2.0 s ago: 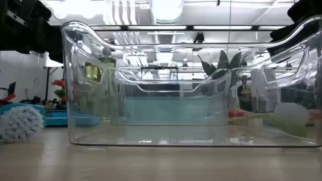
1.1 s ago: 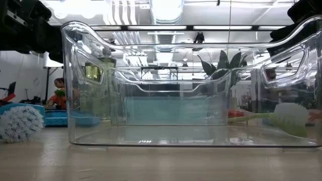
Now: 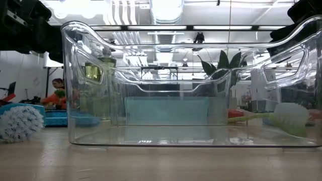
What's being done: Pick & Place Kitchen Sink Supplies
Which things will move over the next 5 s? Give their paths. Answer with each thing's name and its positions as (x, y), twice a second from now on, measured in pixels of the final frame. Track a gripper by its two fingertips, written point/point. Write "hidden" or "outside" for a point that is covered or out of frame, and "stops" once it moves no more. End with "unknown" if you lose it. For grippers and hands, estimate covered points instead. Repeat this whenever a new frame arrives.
robot's right gripper: (271, 36)/(271, 36) (269, 20)/(269, 20) outside outside outside outside outside outside outside outside outside

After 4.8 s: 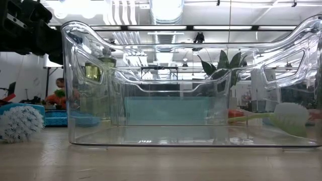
yellow dish soap bottle: hidden hidden hidden hidden hidden hidden (305, 43) (283, 33) (246, 22) (222, 29) (202, 42)
robot's right gripper: outside outside outside outside outside outside outside outside outside outside (191, 4)/(192, 7)

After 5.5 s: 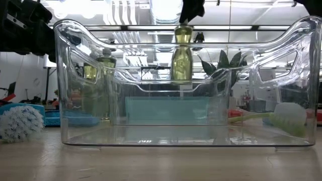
yellow dish soap bottle: (182, 54) (182, 70) (183, 81) (184, 86) stops
robot's right gripper: (180, 24)/(181, 26) (179, 42)/(182, 44) (180, 55)/(183, 57) (179, 57)/(182, 59) (181, 56)/(184, 58) (186, 52)/(190, 56) (191, 15)/(194, 24) outside outside outside outside

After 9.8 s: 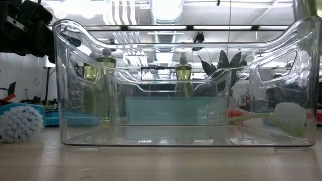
yellow-green soap pump bottle: (311, 25) hidden hidden hidden hidden hidden hidden hidden (293, 85) (284, 107) (276, 113)

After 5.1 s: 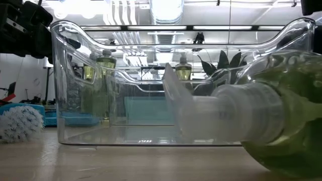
clear plastic bin: (183, 84) (180, 85) (177, 85) (170, 85) (164, 85) stops
yellow-green soap pump bottle: (274, 113) (275, 83) (284, 30) (303, 9) hidden (206, 3) (196, 3) (179, 4) (168, 4) stops
robot's left gripper: (78, 50)/(78, 50) (78, 50)/(78, 50) (78, 50)/(78, 50) (78, 50)/(78, 50) (78, 50)/(78, 50) (81, 22)/(81, 22) outside outside outside outside outside
robot's right gripper: outside outside outside outside/(297, 11) outside outside outside outside outside/(160, 1) stops

